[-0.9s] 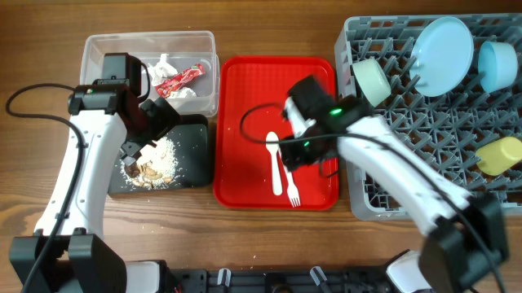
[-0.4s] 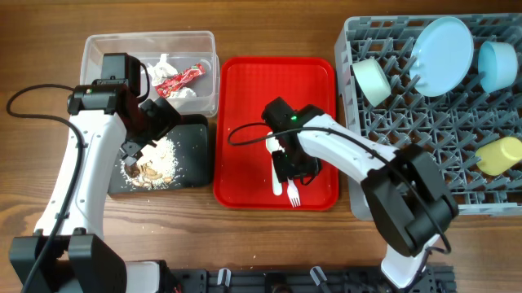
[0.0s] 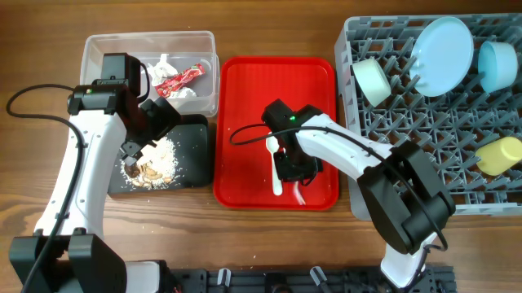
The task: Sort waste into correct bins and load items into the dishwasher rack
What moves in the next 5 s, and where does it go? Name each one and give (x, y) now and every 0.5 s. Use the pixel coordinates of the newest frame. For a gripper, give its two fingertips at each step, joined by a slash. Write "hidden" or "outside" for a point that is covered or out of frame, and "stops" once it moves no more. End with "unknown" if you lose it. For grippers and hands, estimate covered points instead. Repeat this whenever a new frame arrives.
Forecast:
white plastic fork: (291, 176) (311, 160) hidden hidden hidden hidden hidden hidden hidden hidden hidden
white plastic spoon: (274, 162) (274, 162) (274, 162) (274, 162) (274, 162) (275, 162) (302, 152) (354, 131) (366, 145) (369, 166) (369, 166)
robot's left gripper: (143, 152)/(175, 124) (143, 152)/(175, 124) (143, 152)/(175, 124) (143, 152)/(175, 124) (143, 152)/(175, 124) (143, 152)/(175, 124) (143, 152)/(175, 124) (143, 152)/(175, 124) (143, 152)/(175, 124) (162, 133)/(200, 116) (166, 155)/(206, 144)
robot's right gripper: (297, 179)/(299, 179) (318, 159)/(319, 159) (374, 142)/(376, 142) (361, 139)/(381, 138) (287, 137)/(310, 133) (269, 166)/(287, 164) (304, 158)/(306, 158) (360, 125)/(363, 125) (371, 145)/(377, 145) (347, 105)/(377, 108) (347, 119)/(387, 121)

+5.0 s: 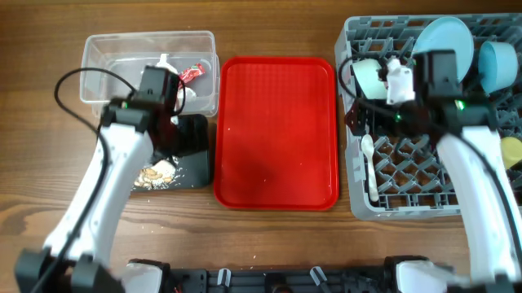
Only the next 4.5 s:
robot's left gripper: (166, 155)/(206, 144) (150, 163)/(194, 157) (147, 164)/(191, 158) (147, 164)/(191, 158) (147, 164)/(191, 158) (147, 164)/(191, 158) (147, 164)/(191, 158) (128, 165)/(170, 153) (133, 154)/(173, 150) (141, 156)/(181, 155)
robot's right gripper: (347, 119)/(387, 121) (369, 143)/(416, 139) (367, 141)/(413, 138) (371, 137)/(419, 130) (367, 147)/(413, 139) (363, 151)/(407, 145) stops

